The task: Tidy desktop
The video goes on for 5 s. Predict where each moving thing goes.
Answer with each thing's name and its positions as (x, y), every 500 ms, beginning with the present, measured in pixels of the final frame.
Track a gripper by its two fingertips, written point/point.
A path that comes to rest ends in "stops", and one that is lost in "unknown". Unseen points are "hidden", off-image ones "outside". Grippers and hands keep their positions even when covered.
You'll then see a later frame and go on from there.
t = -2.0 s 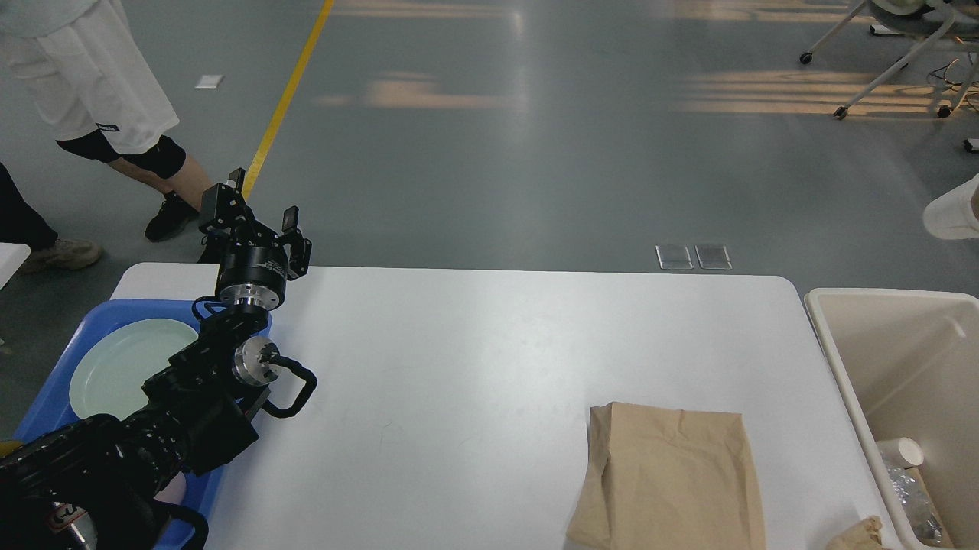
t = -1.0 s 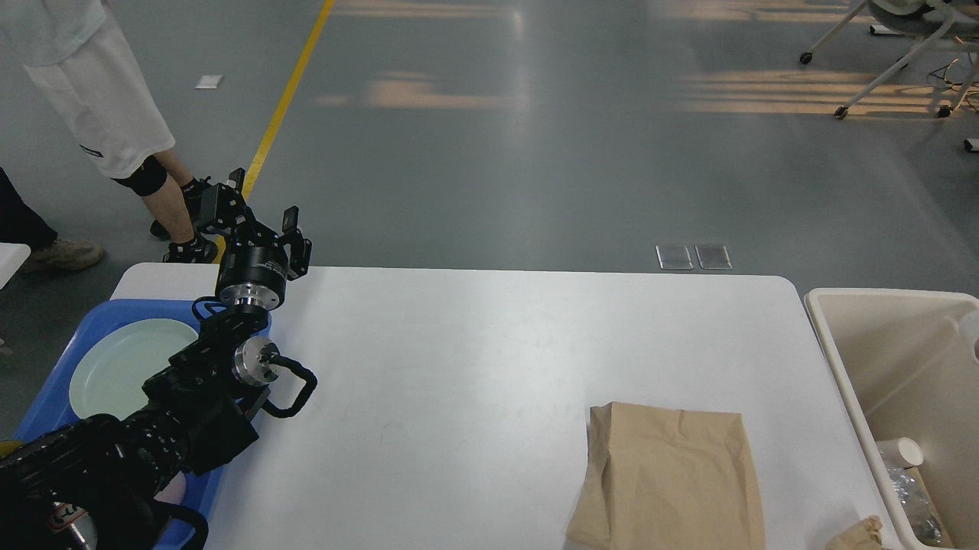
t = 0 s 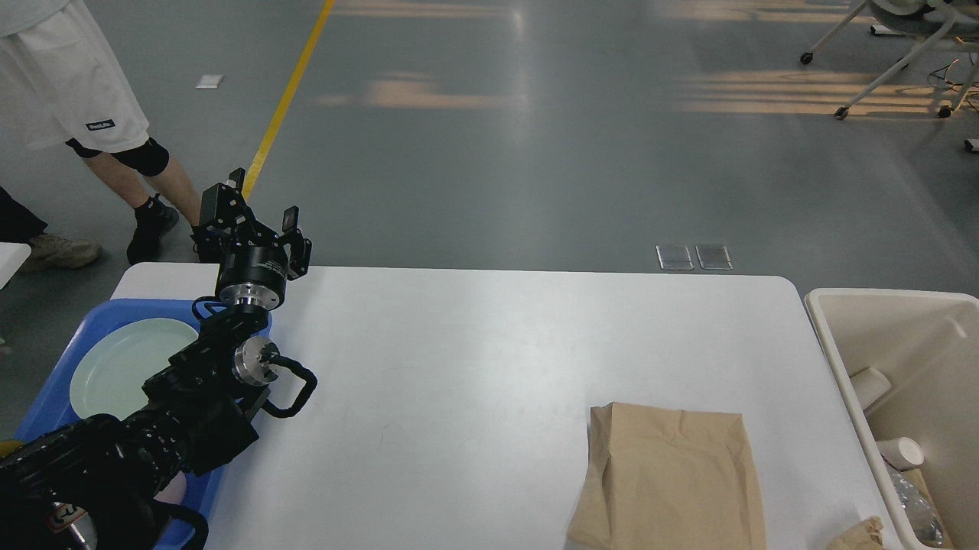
robot's right gripper: outside outside (972, 247)/outside (944, 306)/outside outside (945, 521)/outside (902, 458)/outside (897, 462)/(975, 513) (904, 546)/outside (842, 539)/outside (842, 537)/outside

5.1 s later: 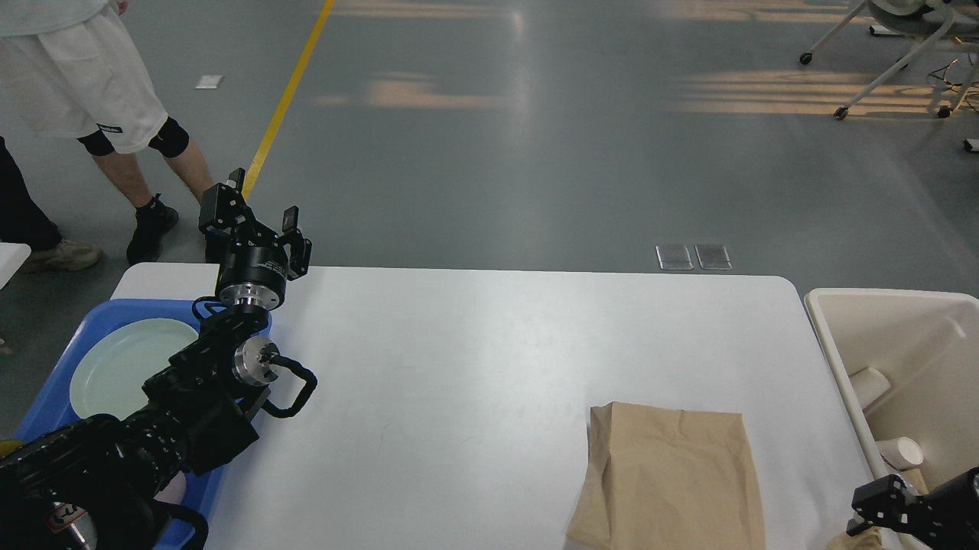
crumpled brown paper: (858, 538) (858, 538) (872, 545) hidden hidden hidden (962, 493) hidden (962, 367) (922, 332) hidden
robot's right gripper: (846, 532)/outside (852, 518)/outside (847, 544)/outside outside outside outside (976, 478)/(976, 478) outside outside (911, 301)/outside (907, 328)/outside

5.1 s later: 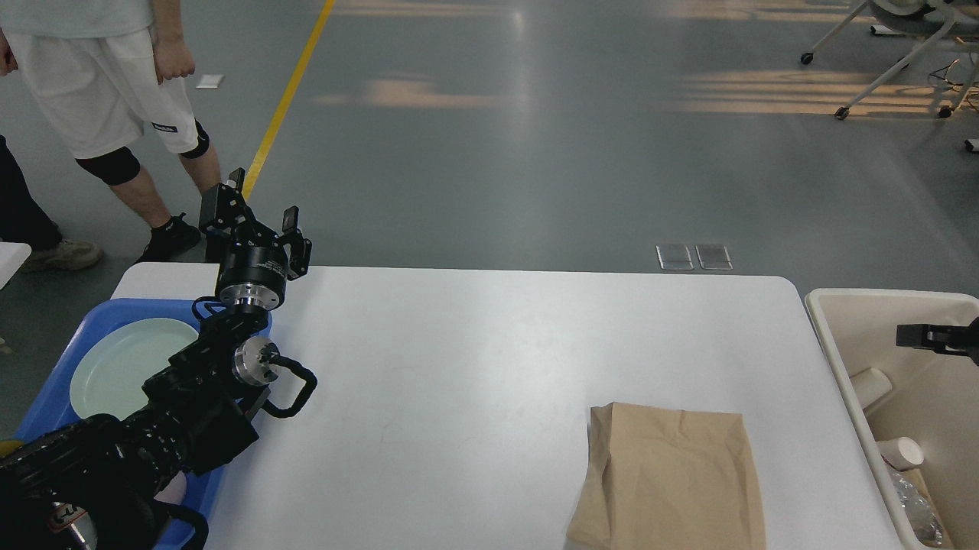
robot's right gripper: (905, 337)/outside (885, 343)/(961, 362) (883, 303)/(958, 323) (842, 188)/(916, 211) (735, 173)/(815, 170) (724, 302)/(790, 264) (679, 405)/(729, 356) (700, 414)/(740, 365) (694, 433)/(734, 389) (681, 440)/(725, 401) (677, 449)/(721, 412)

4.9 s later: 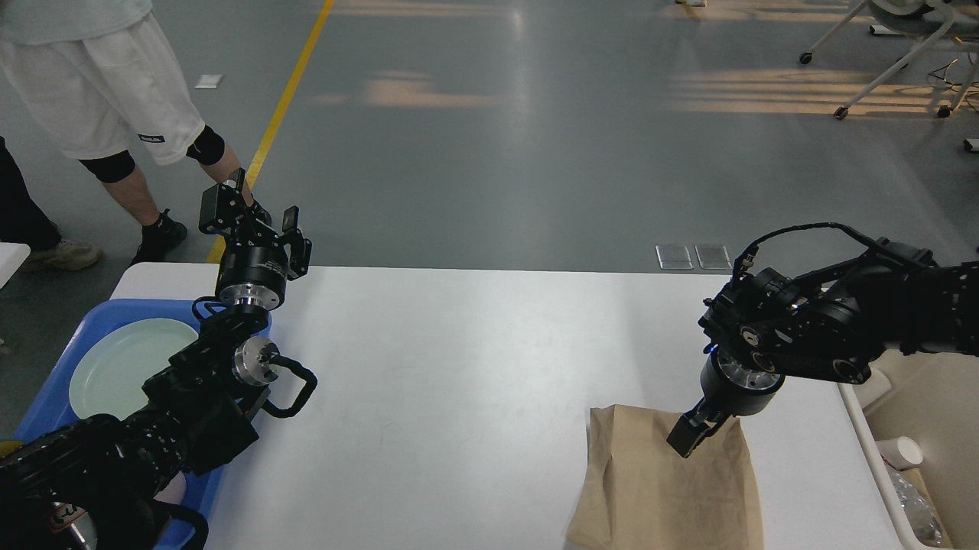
flat brown paper bag: (670, 480) (668, 478) (666, 473) (668, 443) (692, 317) (742, 190) (908, 182) hidden (955, 375) (921, 452) (924, 463)
robot's right gripper: (678, 450)/(722, 413) (680, 441)/(725, 406) (671, 422)/(702, 403) (693, 410)/(693, 410) (695, 289)/(695, 289) (811, 143)/(811, 143) outside outside outside outside (928, 234)/outside

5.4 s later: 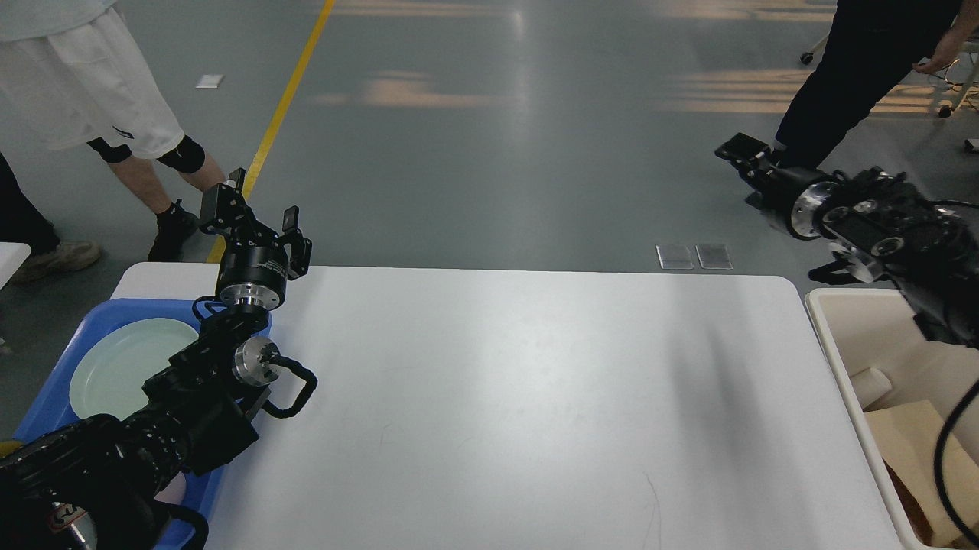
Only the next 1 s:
robot's right gripper: (709, 143)/(736, 188) (638, 87)/(623, 148) (696, 96)/(653, 150)

